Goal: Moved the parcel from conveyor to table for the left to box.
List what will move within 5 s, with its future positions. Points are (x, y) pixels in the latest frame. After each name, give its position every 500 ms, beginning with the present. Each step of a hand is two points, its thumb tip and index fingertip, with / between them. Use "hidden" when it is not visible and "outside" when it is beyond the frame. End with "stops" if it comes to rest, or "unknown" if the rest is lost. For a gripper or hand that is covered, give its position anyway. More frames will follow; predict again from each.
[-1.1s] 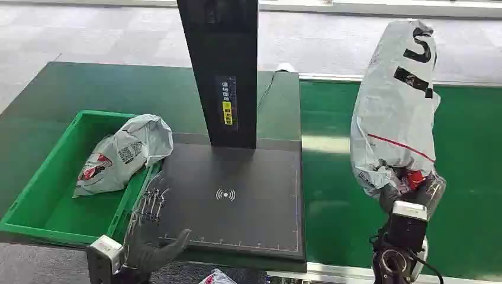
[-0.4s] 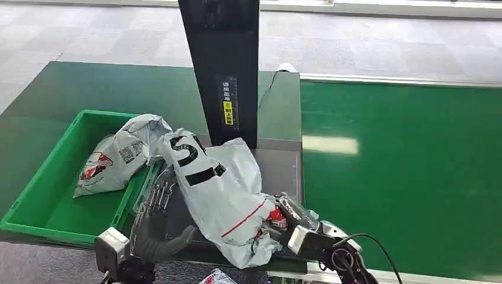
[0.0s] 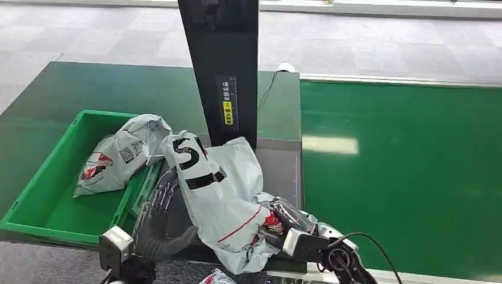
large white plastic parcel with black SF logo: (223, 198) (246, 187) (254, 185) (253, 186) (247, 198) (247, 202) (247, 206) (247, 209) stops
left robot hand: (195, 228)/(177, 185) (197, 226)/(179, 183) (115, 192)/(65, 175) (77, 194)/(13, 187) (78, 192)/(16, 186) (126, 207)/(79, 184) (174, 223)/(142, 181) (221, 238)/(206, 179) (263, 277)/(274, 219) (276, 279)/(289, 242) (278, 279)/(291, 242)
right robot hand: (260, 230)/(264, 205) (264, 211)/(269, 189) (272, 207)/(280, 187) (267, 209)/(276, 184) (268, 224)/(283, 163) (298, 210)/(313, 157) (328, 196)/(344, 151) (358, 183)/(374, 144) (350, 174)/(364, 140) stops

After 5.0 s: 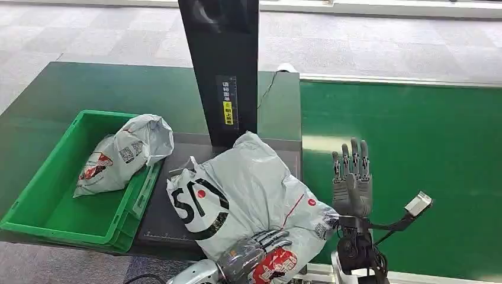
large white plastic parcel with black SF logo: (248, 211) (244, 204) (195, 175) (157, 161) (98, 147) (45, 147) (18, 155) (7, 181) (19, 164) (56, 142) (93, 143)
left robot hand: (278, 279)/(291, 242) (265, 256)/(274, 231) (189, 196)/(180, 181) (129, 192)/(110, 172) (72, 205)/(52, 182) outside outside outside (27, 166)/(4, 161) (59, 160)/(40, 150) (106, 151)/(91, 135)
right robot hand: (351, 174)/(365, 140) (349, 177)/(362, 143) (348, 183)/(361, 148) (349, 183)/(362, 149) (338, 185)/(357, 151) (330, 188)/(353, 153) (329, 190)/(353, 155) (328, 191)/(350, 155) (326, 191)/(348, 155) (325, 190)/(346, 153) (326, 188)/(344, 151)

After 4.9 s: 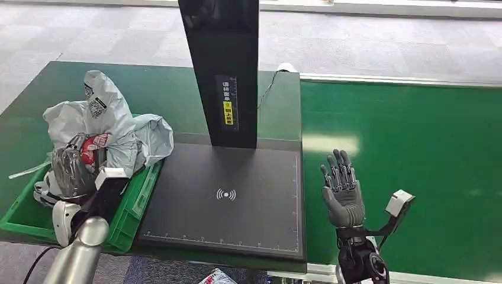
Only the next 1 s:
large white plastic parcel with black SF logo: (91, 142) (100, 145) (106, 146)
left robot hand: (101, 151)/(88, 136) (125, 148)/(106, 130) (137, 150)/(106, 112)

